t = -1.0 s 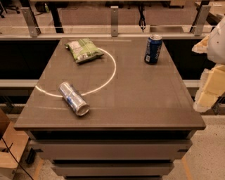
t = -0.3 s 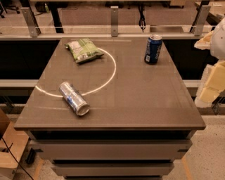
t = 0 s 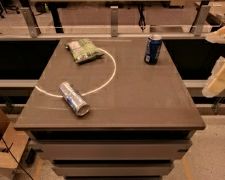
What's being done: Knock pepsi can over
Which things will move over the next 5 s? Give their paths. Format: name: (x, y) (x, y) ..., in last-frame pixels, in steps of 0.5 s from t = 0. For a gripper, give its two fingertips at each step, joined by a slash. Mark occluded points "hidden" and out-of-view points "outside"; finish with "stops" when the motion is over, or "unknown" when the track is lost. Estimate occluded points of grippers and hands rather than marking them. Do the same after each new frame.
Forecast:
blue pepsi can: (153, 50) (153, 50) (153, 50) (153, 50) (153, 50) (153, 50) (153, 50) (153, 50) (153, 50) (152, 50) (149, 47)
robot gripper: (204, 92)/(206, 38) (202, 77)/(209, 30) (195, 66)/(202, 25) (178, 65)/(191, 31) (160, 63)/(180, 36) (147, 61)/(170, 39) (141, 59)/(162, 39) (140, 59)/(159, 41) (138, 60)/(155, 44) (140, 57)/(150, 46) (139, 53)/(146, 46)

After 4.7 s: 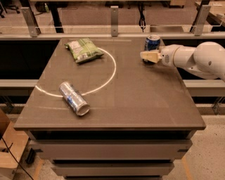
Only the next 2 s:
blue pepsi can: (151, 50) (147, 46) (146, 48) (147, 53) (147, 58)
robot gripper: (141, 55)/(148, 47) (139, 52)/(145, 45) (140, 55)/(145, 48) (142, 61)/(146, 53) (145, 67)/(147, 58)

